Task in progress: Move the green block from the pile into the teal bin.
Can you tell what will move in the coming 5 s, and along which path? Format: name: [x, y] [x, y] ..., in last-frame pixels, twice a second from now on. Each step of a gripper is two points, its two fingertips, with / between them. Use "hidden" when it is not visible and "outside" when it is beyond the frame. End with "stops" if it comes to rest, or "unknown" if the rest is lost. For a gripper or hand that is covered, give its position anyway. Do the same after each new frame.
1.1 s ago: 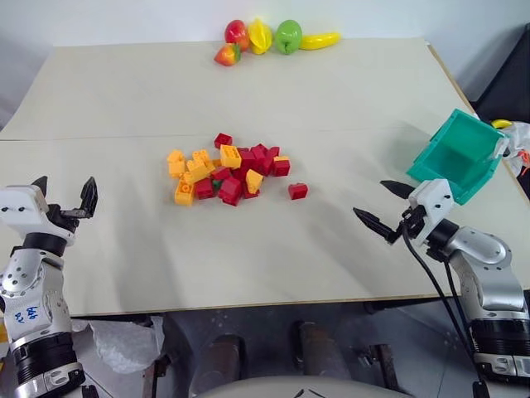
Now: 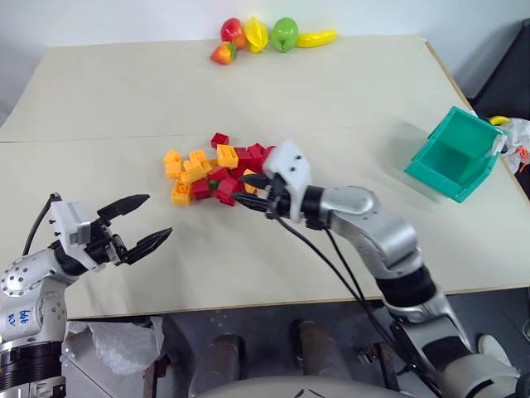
green block: [214, 183] hidden hidden [174, 187] [177, 187] [186, 186] [195, 185] [194, 185] [189, 175] [189, 178] [189, 182]
long yellow block: [227, 155] hidden hidden [214, 124] [218, 123] [226, 122] [234, 121] [232, 121] [219, 123] stops
square yellow block: [250, 180] hidden hidden hidden hidden hidden [267, 191] hidden [258, 193] hidden hidden
red block: [201, 188] [191, 191] [183, 196] [175, 202] [174, 207] [182, 205] [190, 203] [187, 203] [179, 207] stops
red block: [227, 191] [218, 194] [213, 198] [208, 201] [210, 201] [216, 199] [222, 197] hidden [211, 201] stops
left gripper: [150, 196]/[172, 228] [111, 197]/[133, 227] [117, 191]/[140, 222] [124, 186]/[148, 215] [128, 184]/[152, 213] [131, 186]/[153, 216] [133, 188]/[153, 218] [135, 192]/[155, 224] stops
right gripper: [238, 178]/[232, 195] [195, 178]/[190, 186] [197, 180]/[191, 188] [190, 183]/[185, 191] [196, 181]/[190, 196] [231, 178]/[223, 204] [267, 175]/[256, 212] [185, 179]/[173, 207] [200, 161]/[196, 175] [199, 166]/[194, 181] [199, 171]/[191, 188]

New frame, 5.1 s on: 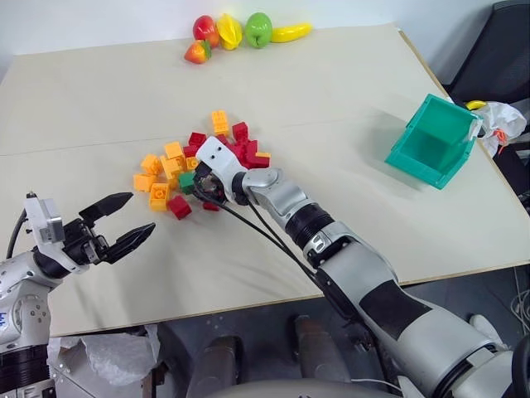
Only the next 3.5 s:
green block: [189, 182] [243, 165] [310, 145] [378, 124] hidden hidden [444, 159] [448, 162]
long yellow block: [219, 123] [226, 122] [233, 121] [241, 120] [237, 120] [235, 121] [236, 121] [240, 120]
red block: [179, 207] [184, 205] [191, 202] [198, 200] [194, 201] [192, 202] [193, 202] [197, 200]
red block: [212, 200] [218, 197] [225, 195] [232, 193] [229, 195] [227, 195] [227, 195] [232, 193]
left gripper: [133, 194]/[156, 224] [162, 184]/[182, 215] [198, 172]/[216, 206] [234, 161]/[249, 197] [266, 146]/[278, 184] [278, 141]/[288, 179] [229, 161]/[243, 194] [168, 182]/[190, 210]
right gripper: [199, 172]/[190, 189] [251, 158]/[244, 172] [316, 140]/[311, 152] [382, 122]/[377, 132] [446, 114]/[441, 124] [466, 117]/[451, 133] [411, 144]/[390, 173] [341, 182]/[336, 218]

